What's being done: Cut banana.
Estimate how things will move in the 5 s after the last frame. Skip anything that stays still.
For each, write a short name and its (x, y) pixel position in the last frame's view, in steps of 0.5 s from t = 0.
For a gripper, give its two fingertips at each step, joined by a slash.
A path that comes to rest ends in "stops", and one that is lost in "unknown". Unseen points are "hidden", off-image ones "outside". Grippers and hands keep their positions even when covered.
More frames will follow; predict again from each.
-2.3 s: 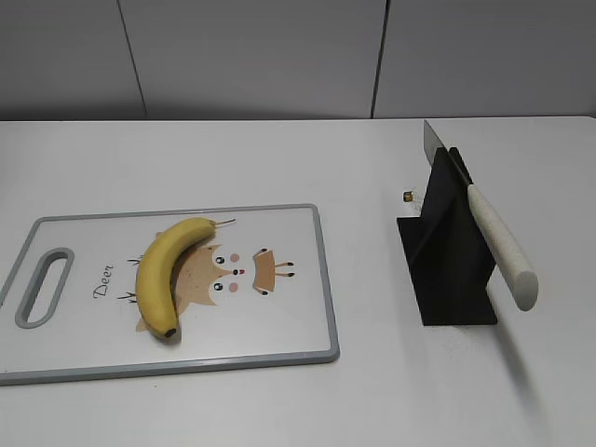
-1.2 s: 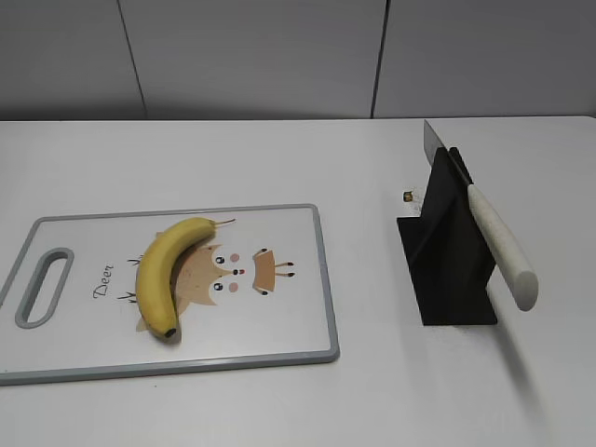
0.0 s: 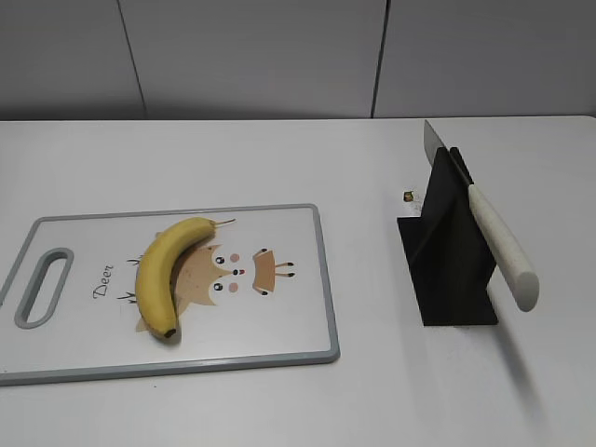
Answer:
white-handled knife: (482, 217) (482, 217) (482, 217) (482, 217) (483, 216) (485, 215) (495, 202) (516, 170) (503, 129) (439, 86) (356, 109)
robot's right gripper: outside (549, 220)/outside (502, 262)/(569, 253) (470, 264)/(528, 257) (468, 284)/(514, 281) (472, 287)/(490, 287) (485, 265)/(504, 265) (512, 227)/(532, 227) (529, 197)/(548, 196) (501, 117)/(512, 107) (402, 143)/(404, 130)

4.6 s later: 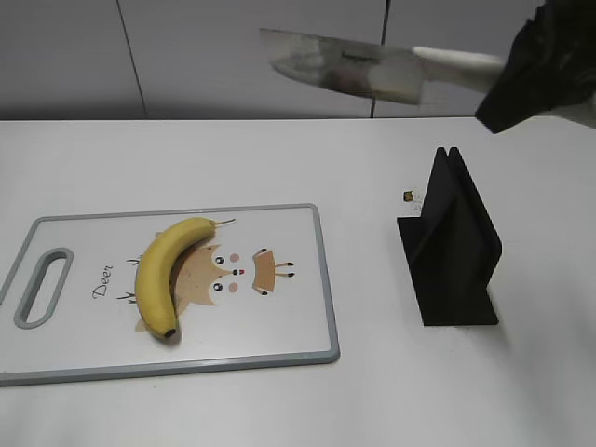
white-handled knife: (424, 77) (339, 117) (254, 157) (186, 190) (188, 195) (189, 200) (197, 243) (205, 275) (210, 282) (217, 293) (221, 298)
robot's left gripper: outside outside (40, 141)/(32, 207) (63, 171)/(54, 229) (73, 188)/(67, 229) (73, 219)/(73, 219) (94, 273)/(94, 274) (105, 307)/(105, 307) (103, 310)/(103, 310) (111, 329)/(112, 329) (114, 338)/(114, 338)
robot's right gripper: (477, 120)/(485, 110) (383, 150)/(384, 137) (288, 187)/(287, 173) (271, 193)/(271, 180) (269, 191)/(268, 178) (268, 195)/(267, 183) (292, 252)/(294, 238) (303, 283)/(306, 267) (300, 283)/(303, 266) (303, 296)/(306, 279) (307, 310)/(309, 293)

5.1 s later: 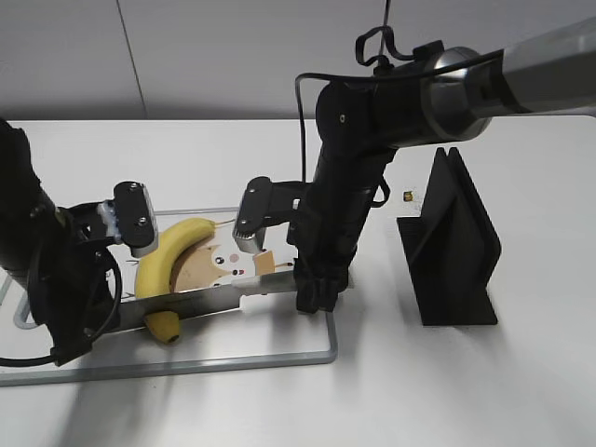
white-handled knife: (222, 298) (208, 267) (207, 239) (224, 213) (241, 188) (362, 152) (482, 116) (511, 150) (508, 174) (498, 197) (491, 207)
small banana end piece: (163, 327) (149, 296) (155, 276) (187, 270) (220, 264) stops
robot's left gripper: (114, 335)/(114, 335) (93, 305)/(93, 305) (82, 277)/(82, 277) (54, 275)/(55, 328) (16, 166)/(30, 225) outside outside outside outside stops
robot's right gripper: (307, 310)/(309, 293) (301, 280)/(304, 262) (303, 248)/(305, 230) (330, 238)/(330, 226) (334, 201)/(334, 187) (382, 180)/(395, 172) (494, 148)/(513, 150) (511, 197)/(529, 200) (508, 221)/(526, 223) (499, 246)/(516, 248) (490, 264)/(507, 266)

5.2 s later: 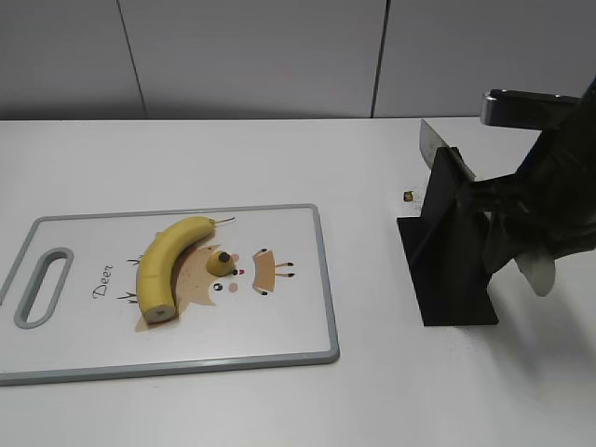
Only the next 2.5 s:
robot's right gripper: (483, 266)/(512, 269) (498, 263)/(565, 267) outside outside outside outside

